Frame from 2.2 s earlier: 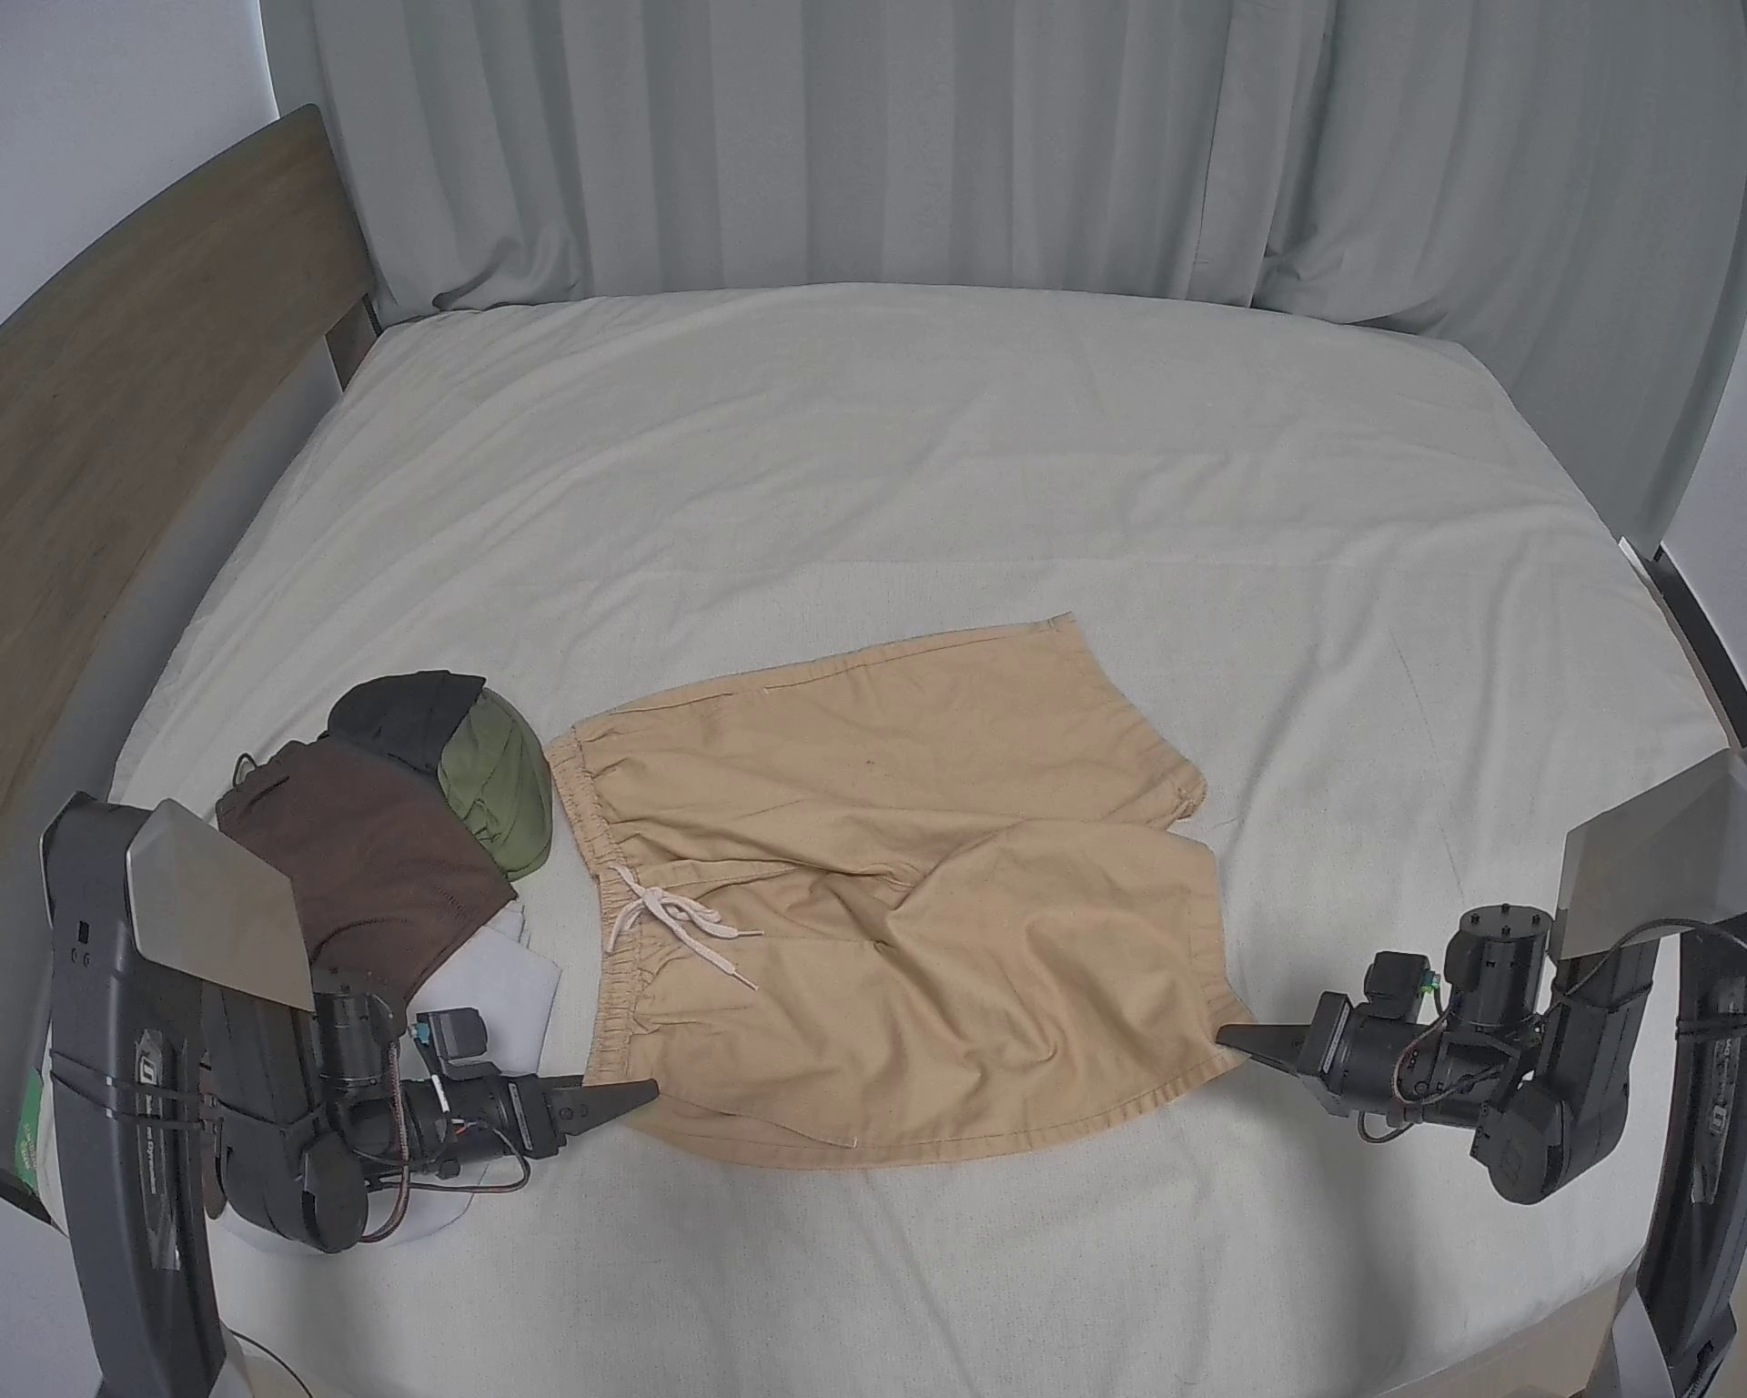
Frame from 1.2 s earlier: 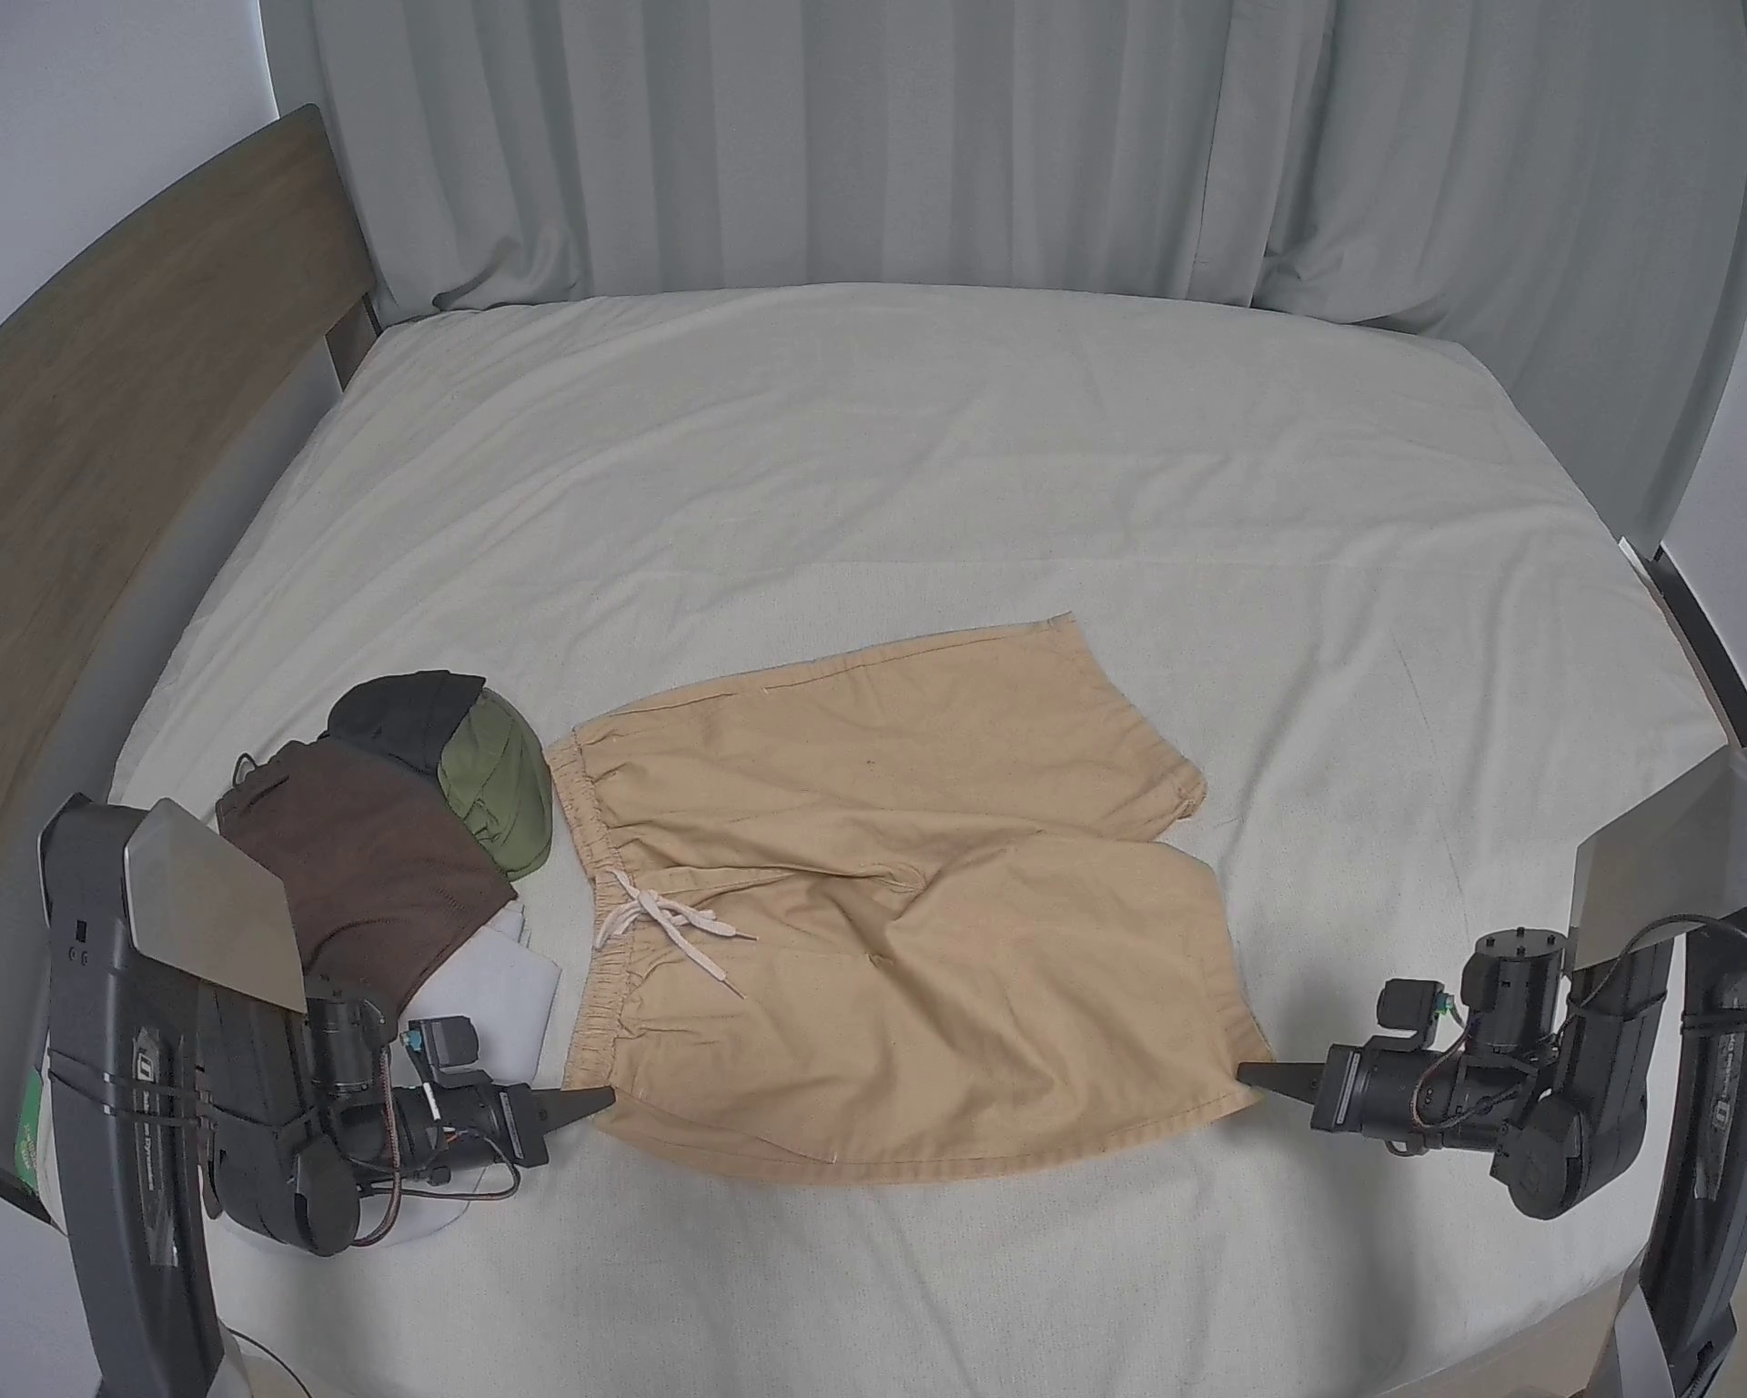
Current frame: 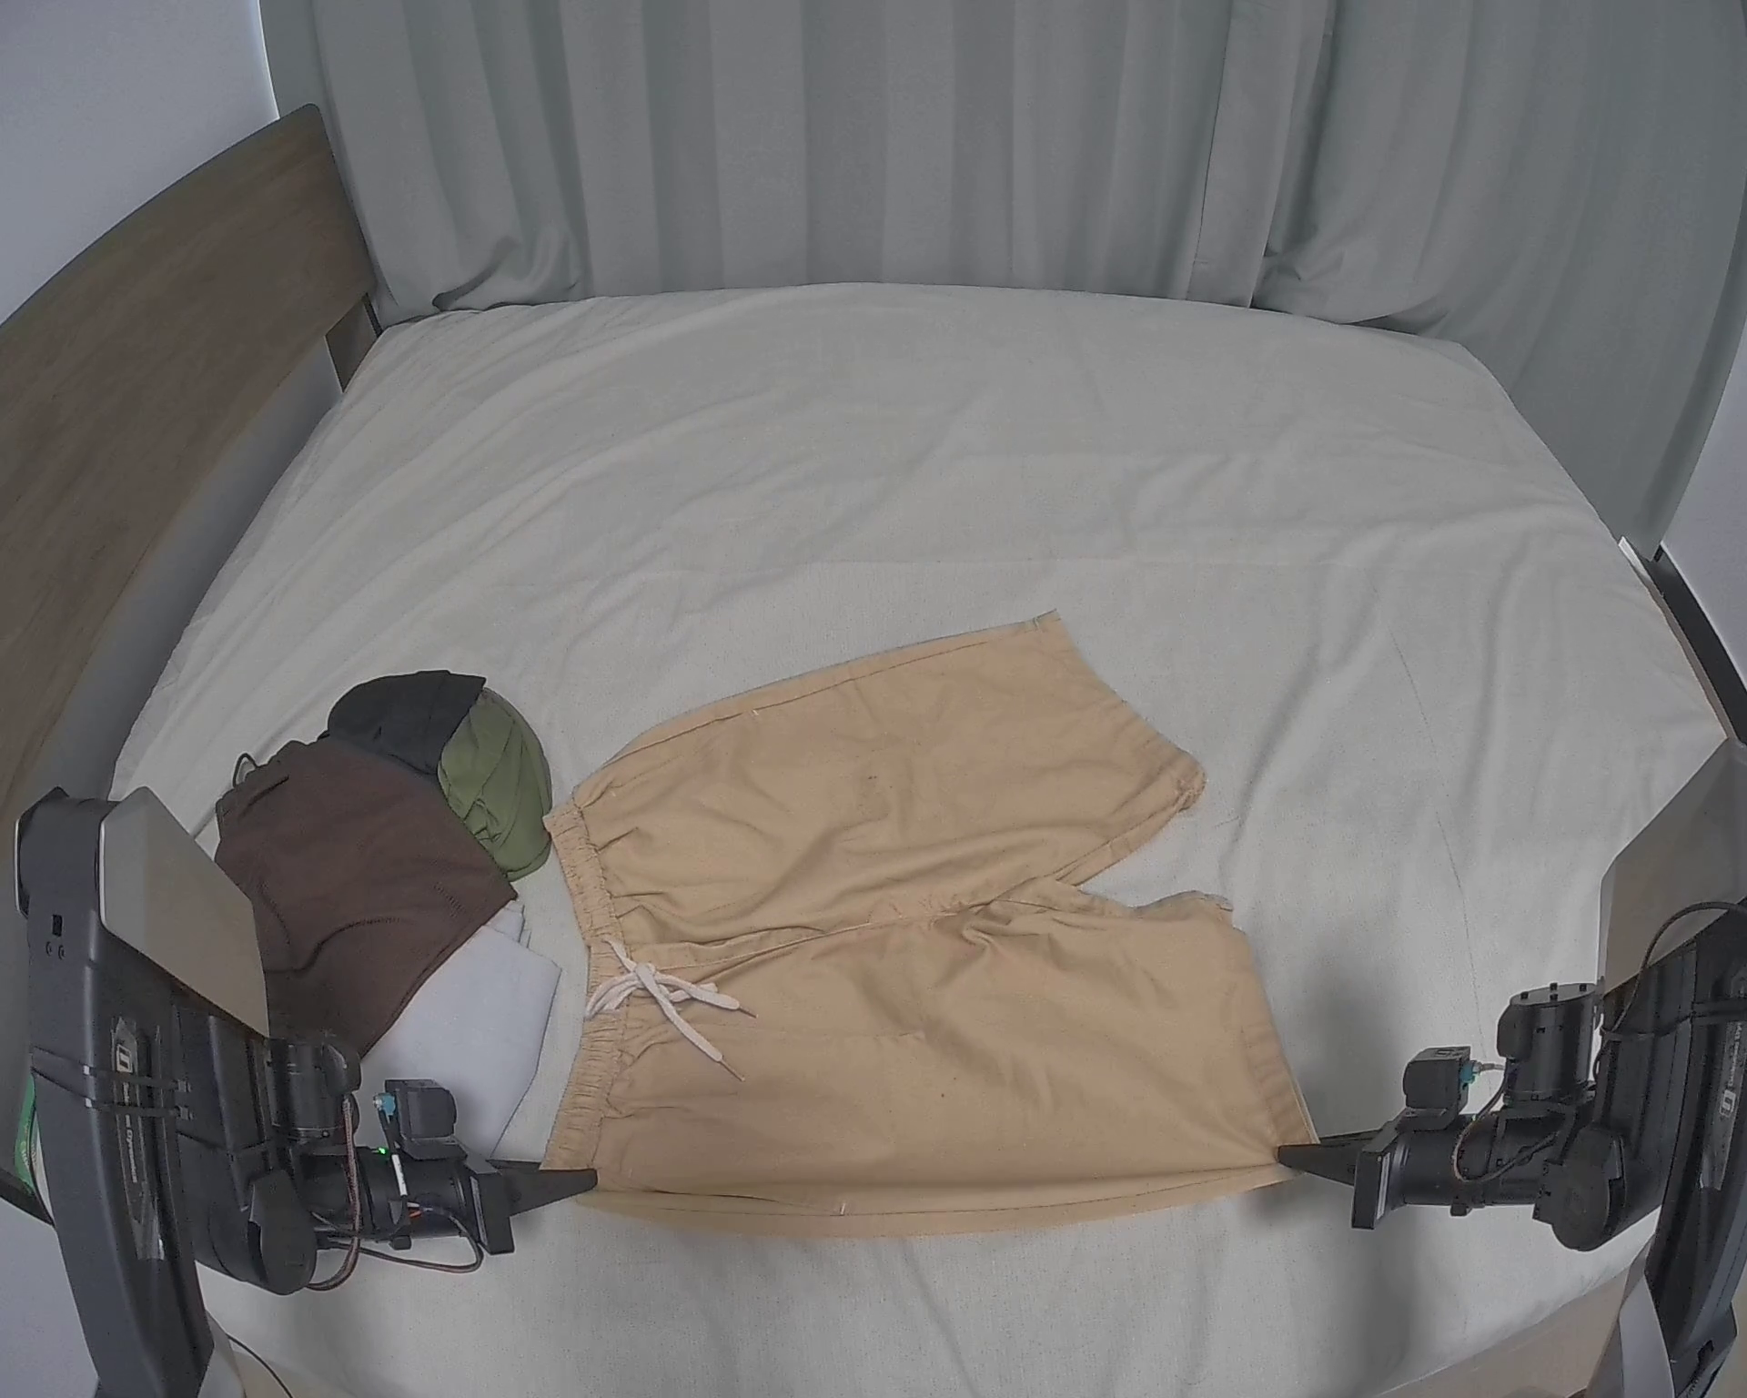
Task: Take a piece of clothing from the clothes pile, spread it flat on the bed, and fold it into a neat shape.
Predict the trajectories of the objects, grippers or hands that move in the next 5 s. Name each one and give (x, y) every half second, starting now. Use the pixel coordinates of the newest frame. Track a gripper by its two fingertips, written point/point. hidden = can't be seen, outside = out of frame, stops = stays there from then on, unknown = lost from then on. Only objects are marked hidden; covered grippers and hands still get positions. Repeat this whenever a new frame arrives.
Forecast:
tan drawstring shorts: (906, 950) (904, 958) (901, 945) (899, 920) (898, 896) (901, 874) (904, 854) (906, 838) (906, 822) (893, 806) (883, 801)
robot's left gripper: (582, 1176)/(587, 1179) (582, 1198)/(588, 1202) (589, 1136)/(594, 1140) (580, 1042)/(585, 1045) (577, 1026)/(582, 1029) (568, 1005)/(574, 1008) (557, 967)/(562, 969) (552, 945)/(557, 946) (545, 925)/(550, 926) (526, 877)/(532, 877) (522, 859)/(528, 859)
robot's right gripper: (1290, 1147)/(1295, 1145) (1291, 1151)/(1295, 1148) (1284, 1064)/(1288, 1063) (1284, 956)/(1287, 954) (1282, 939)/(1286, 938) (1253, 871)/(1257, 871) (1245, 791)/(1249, 791) (1226, 735)/(1230, 735) (1206, 661)/(1210, 661) (1173, 597)/(1177, 598) (1151, 578)/(1155, 578)

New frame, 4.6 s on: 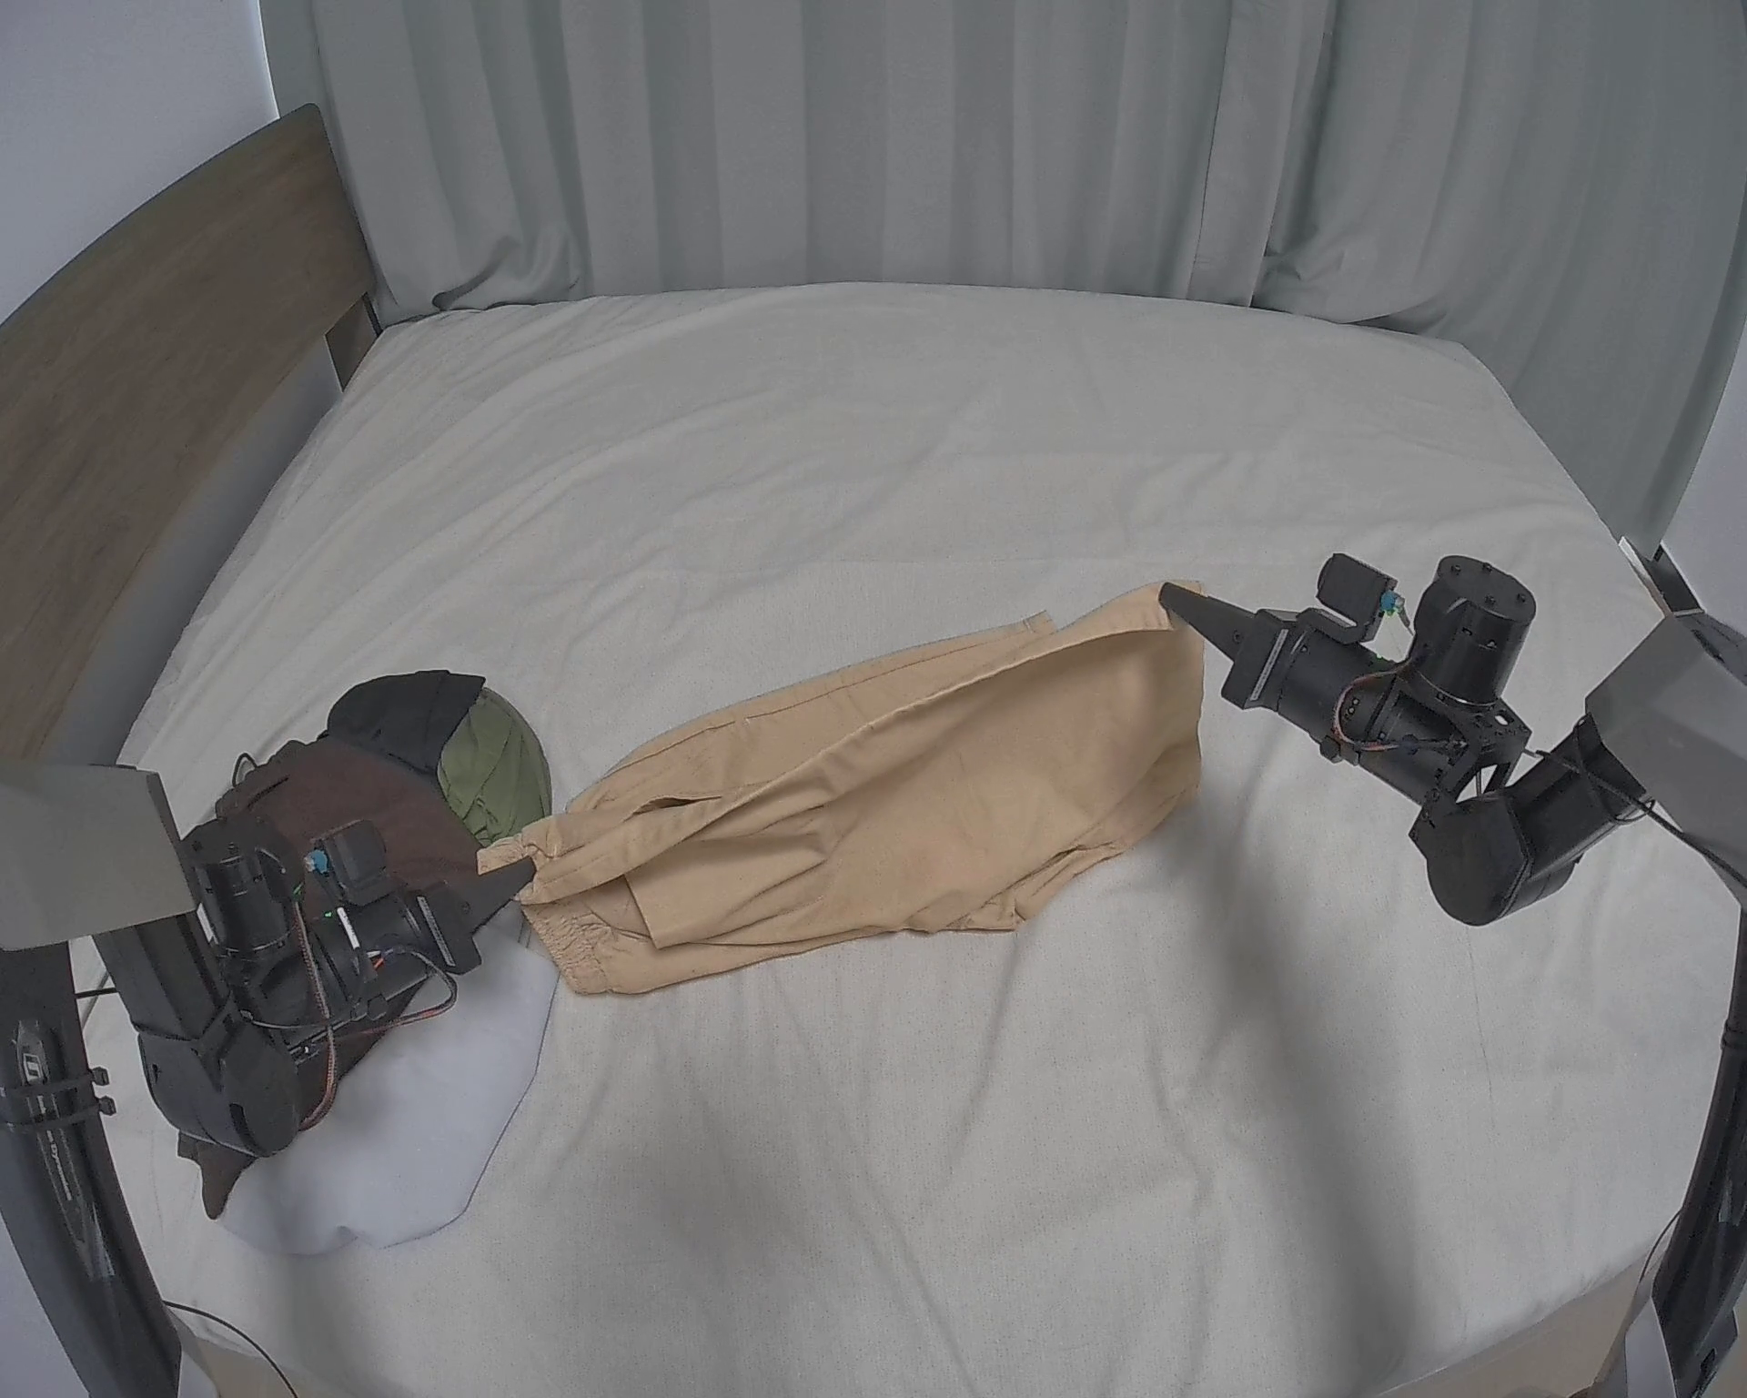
robot's left gripper: (524, 869)/(530, 869) (523, 859)/(528, 858) (523, 859)/(528, 858) (523, 859)/(528, 859) (524, 858)/(530, 858) (527, 852)/(532, 852) (522, 842)/(528, 841) (547, 866)/(553, 864) (514, 869)/(570, 827) (495, 842)/(551, 790) (480, 783)/(539, 731)
robot's right gripper: (1167, 589)/(1171, 589) (1153, 583)/(1157, 584) (1193, 632)/(1198, 632) (1245, 682)/(1250, 682) (1244, 656)/(1249, 656) (1191, 614)/(1196, 615) (1136, 587)/(1140, 588) (1118, 617)/(1123, 618) (1073, 608)/(1145, 624) (1059, 654)/(1142, 670) (1054, 763)/(1143, 778)

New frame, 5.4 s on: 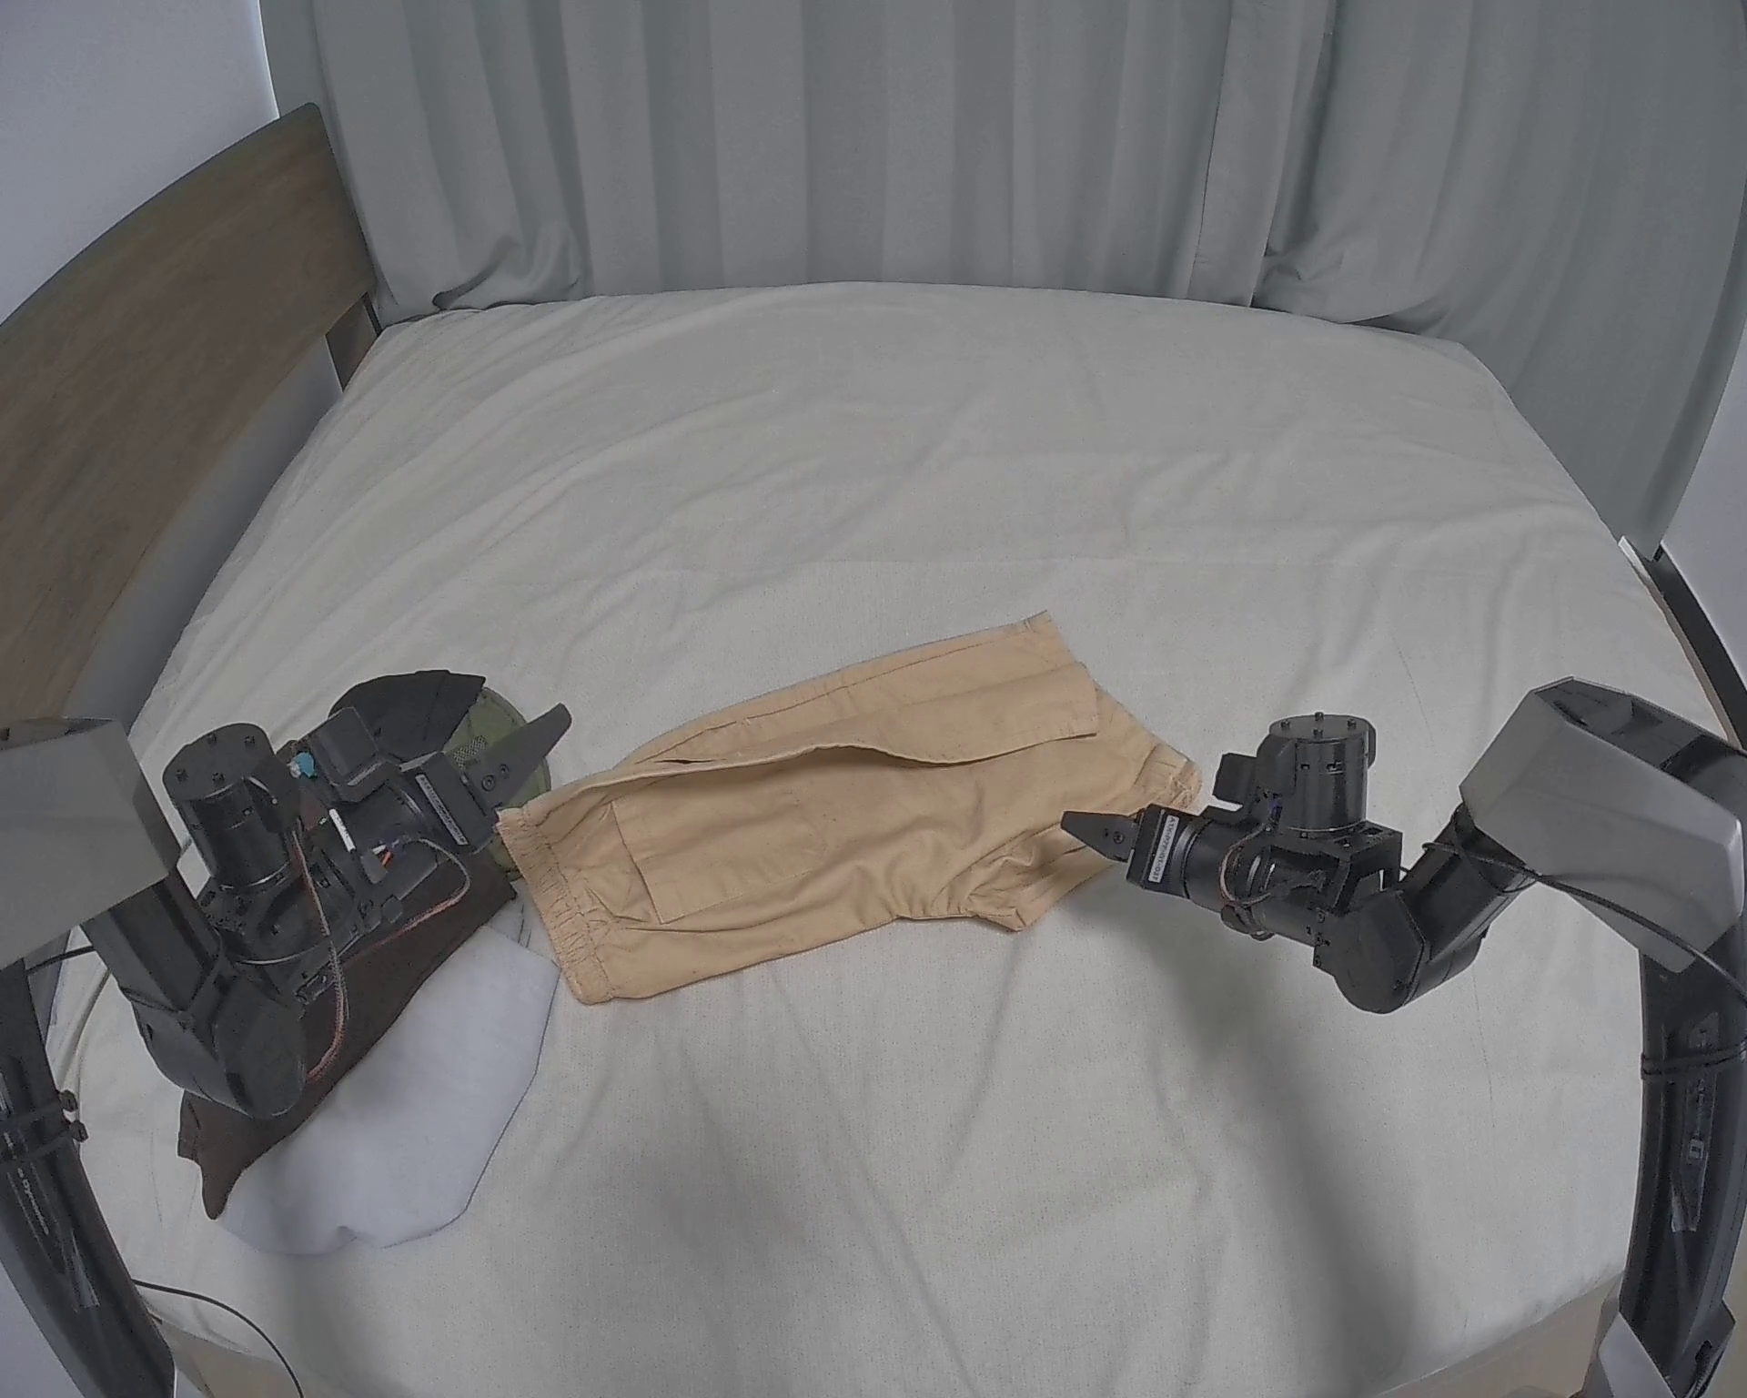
tan drawstring shorts: (868, 816) (868, 816) (868, 816) (868, 816) (884, 833) (925, 887) (957, 932) (969, 950) stops
robot's left gripper: (485, 747)/(564, 721) (497, 737)/(594, 747) (498, 728)/(596, 738) (503, 732)/(601, 741) (506, 736)/(604, 747) (512, 741)/(611, 752) (514, 740)/(612, 752) stops
robot's right gripper: (1070, 813)/(1161, 836) (1059, 829)/(1146, 862) (1028, 820)/(1102, 854) (1069, 836)/(1073, 838) (1097, 860)/(1101, 862) (1146, 950)/(1151, 952) (1188, 1050)/(1194, 1051) (1140, 1127)/(1241, 1125) (1145, 1102)/(1244, 1097) (1173, 1020)/(1264, 1032) (1202, 996)/(1281, 1013)

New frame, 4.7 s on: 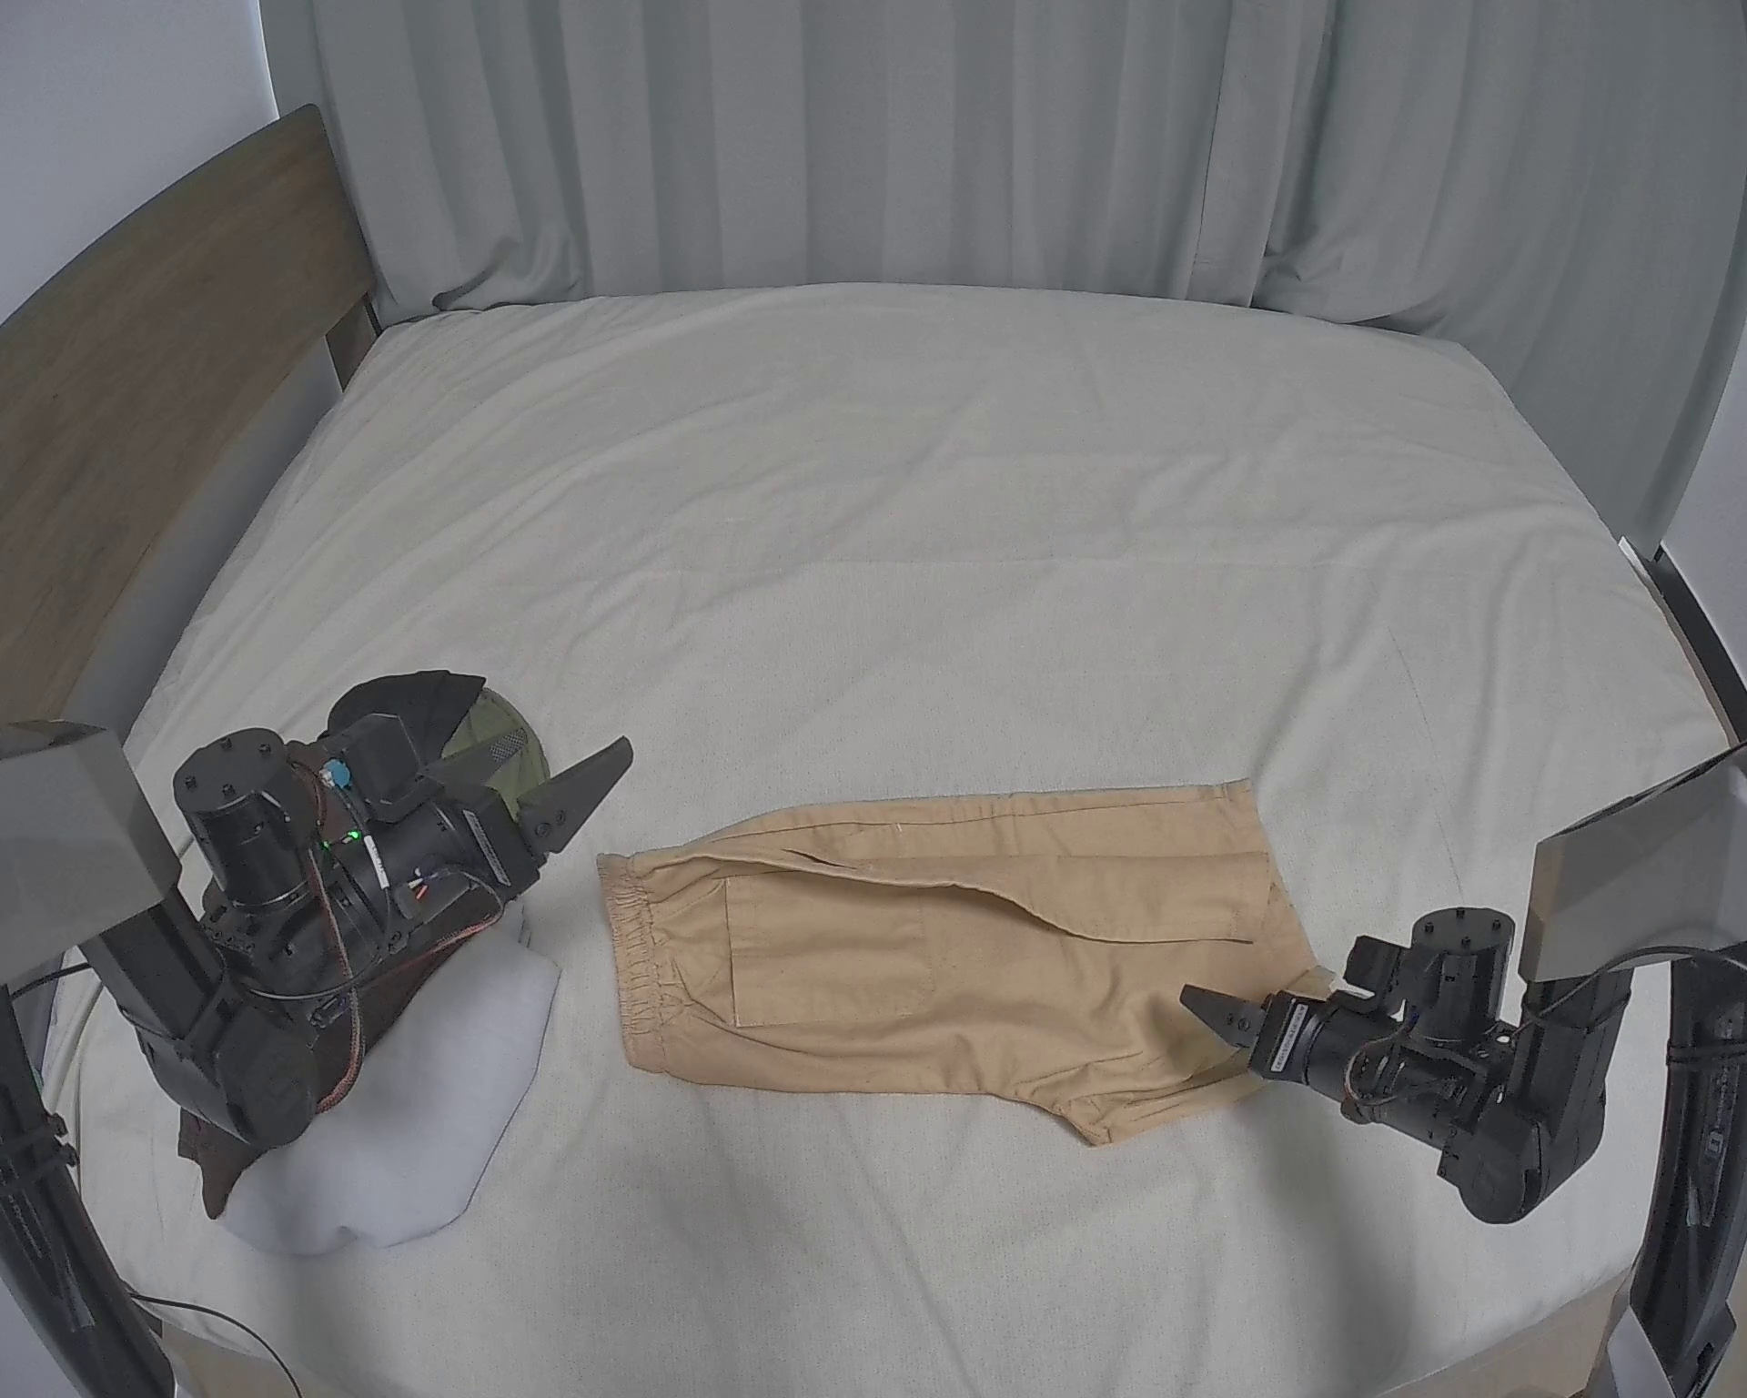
robot's right gripper: (1188, 987)/(1276, 1003) (1231, 1025)/(1248, 1028) (1252, 1035)/(1256, 1035) (1262, 1051)/(1266, 1051) (1262, 1068)/(1266, 1069) (1217, 1091)/(1311, 1098) (1215, 1003)/(1307, 1011) (1198, 934)/(1282, 955) (1189, 938)/(1272, 959) (1237, 901)/(1242, 902) (1237, 816)/(1242, 818)

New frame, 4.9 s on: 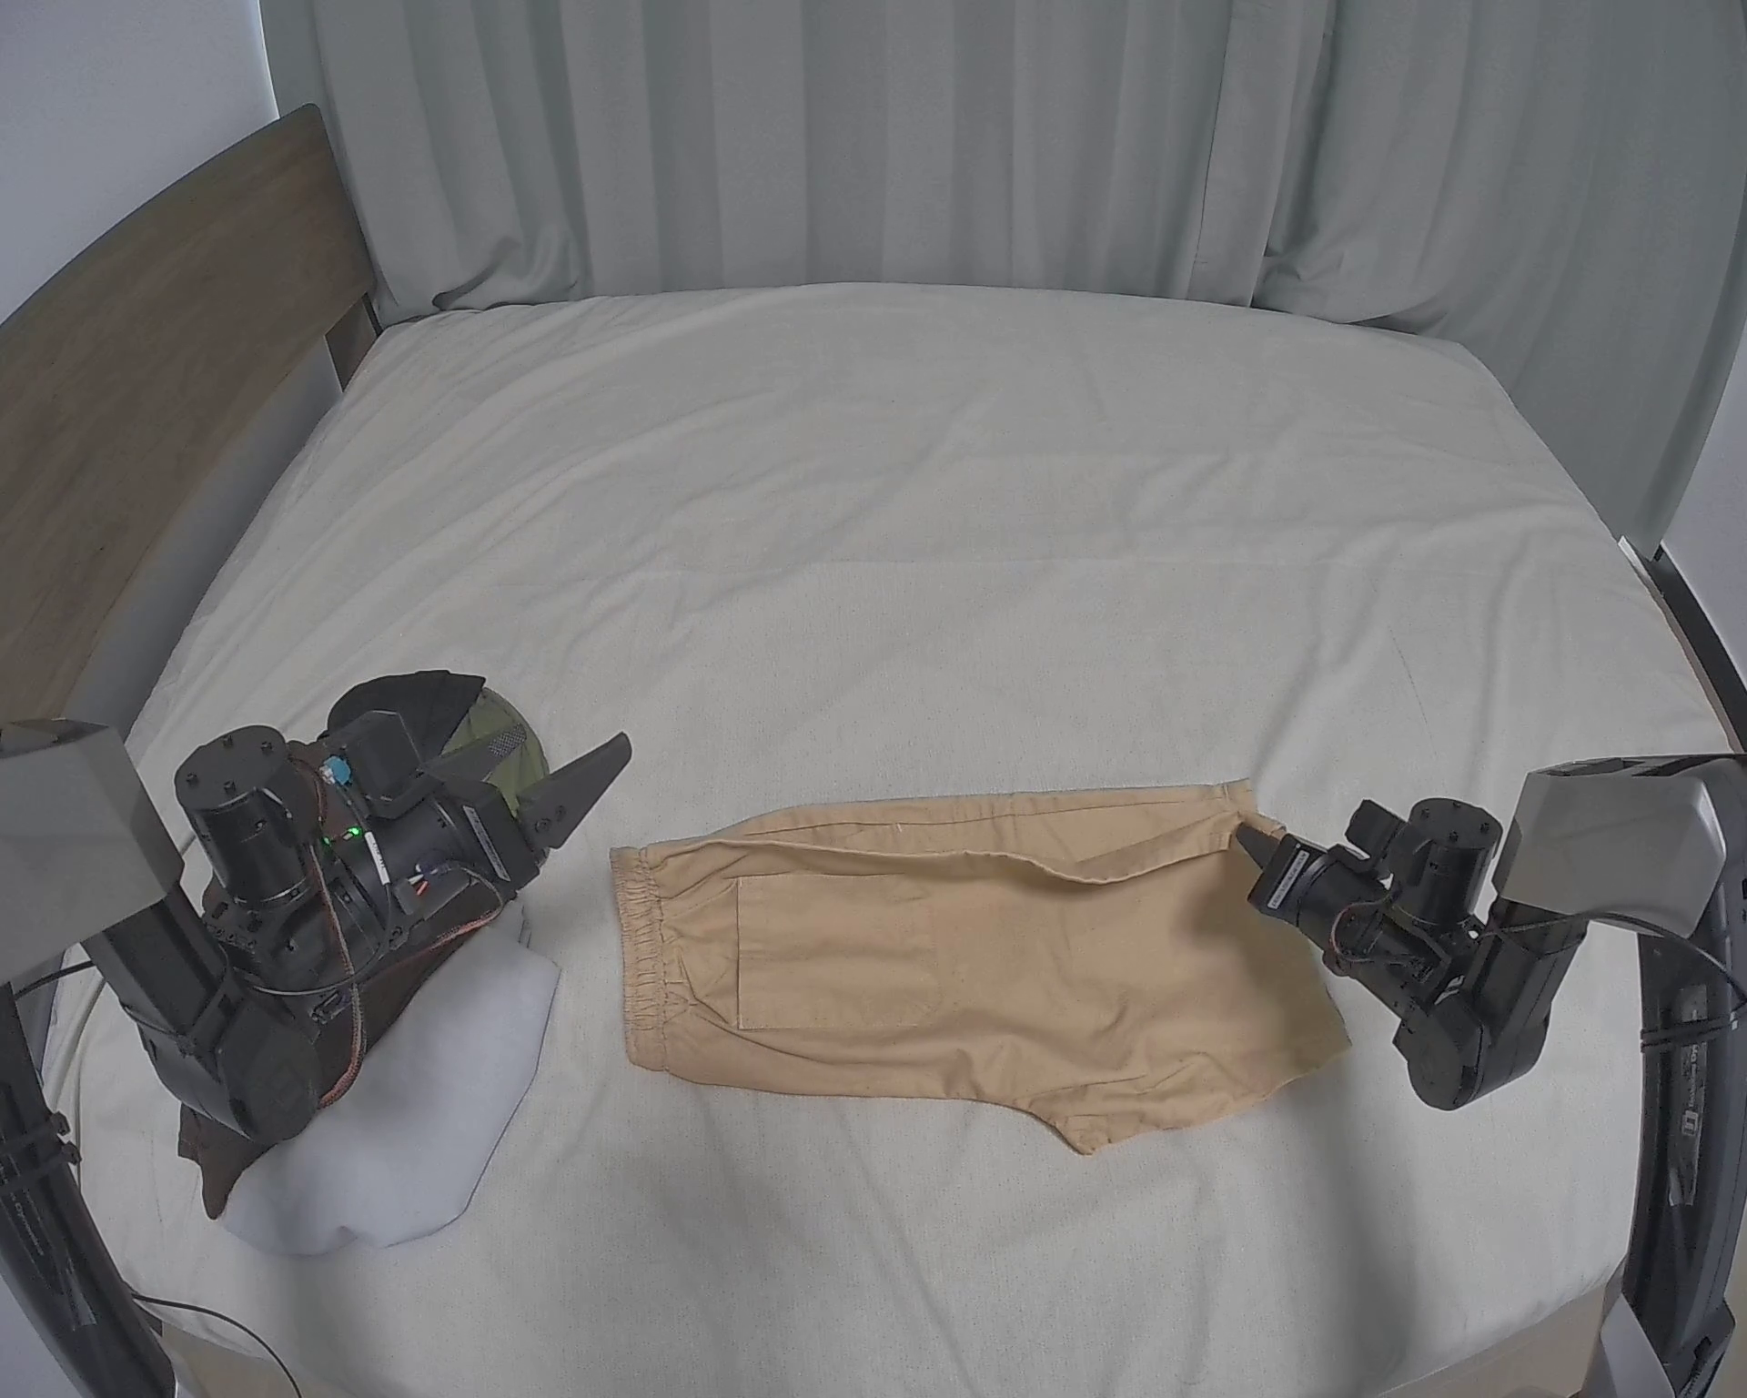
robot's left gripper: (525, 736)/(624, 749) (521, 737)/(620, 750) (520, 745)/(619, 758) (543, 837)/(630, 861) (568, 912)/(650, 925) (584, 950)/(665, 949) (599, 966)/(680, 954) (635, 996)/(716, 975) (667, 998)/(746, 966) (697, 983)/(706, 979) (692, 993)/(701, 989)
robot's right gripper: (1242, 825)/(1247, 827) (1194, 800)/(1258, 827) (1166, 784)/(1240, 815) (1149, 754)/(1224, 787) (1166, 780)/(1239, 809) (1159, 784)/(1232, 812) (1158, 785)/(1231, 813) (1156, 789)/(1229, 816) (1149, 793)/(1222, 820) stops

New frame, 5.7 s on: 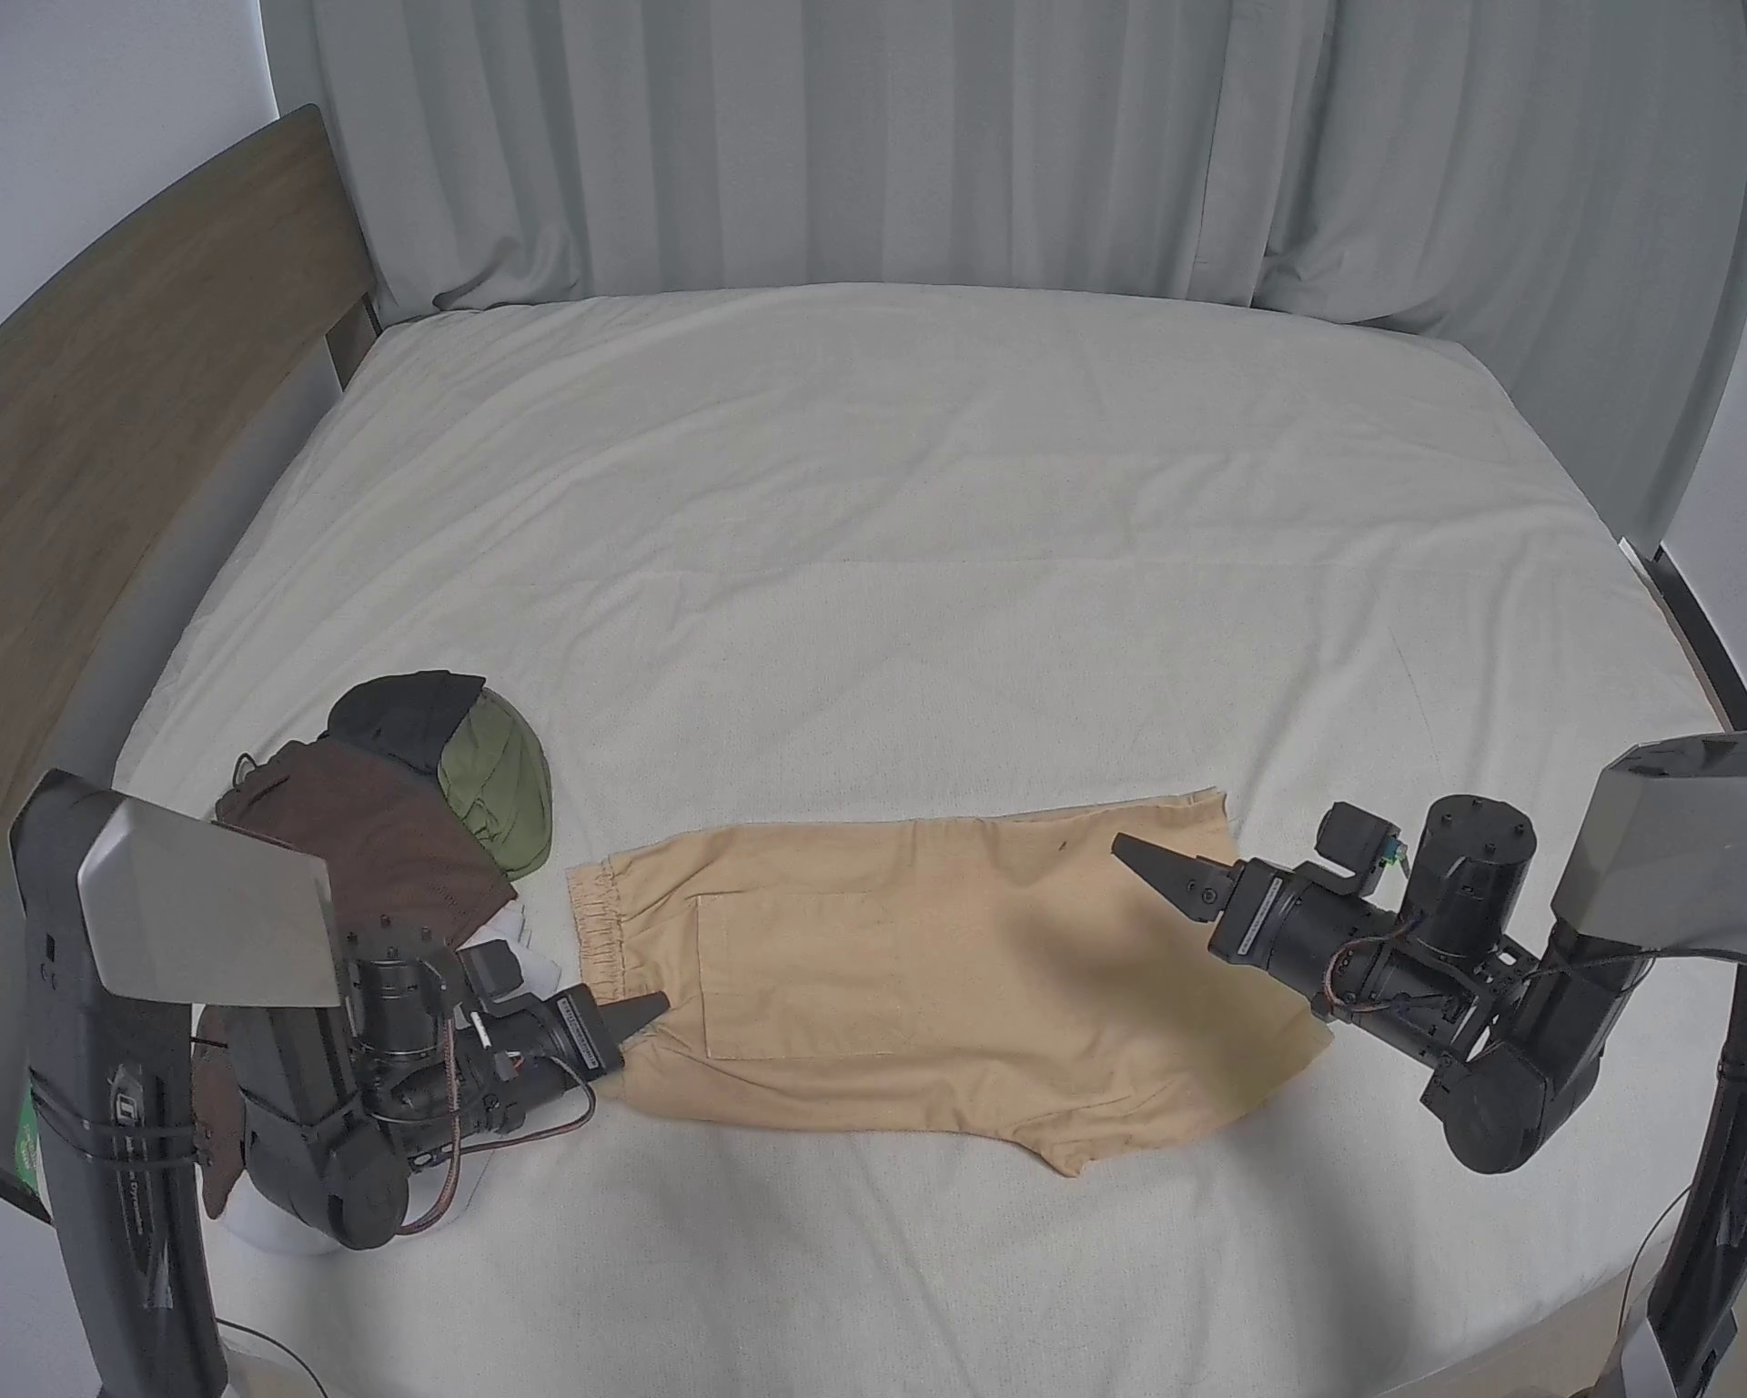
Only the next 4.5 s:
tan drawstring shorts: (950, 977) (920, 988) (890, 999) (854, 1014) (830, 1024) (865, 1022) (930, 1008) (966, 1009) (990, 1015) (997, 1023)
robot's left gripper: (656, 1008)/(665, 1004) (609, 1011)/(618, 1006) (583, 1008)/(591, 1004) (542, 1018)/(550, 1014) (520, 1025)/(527, 1022) (586, 988)/(595, 986) (749, 906)/(760, 904) (863, 915)/(875, 914) (950, 952)/(961, 950) (998, 976)/(1010, 974)

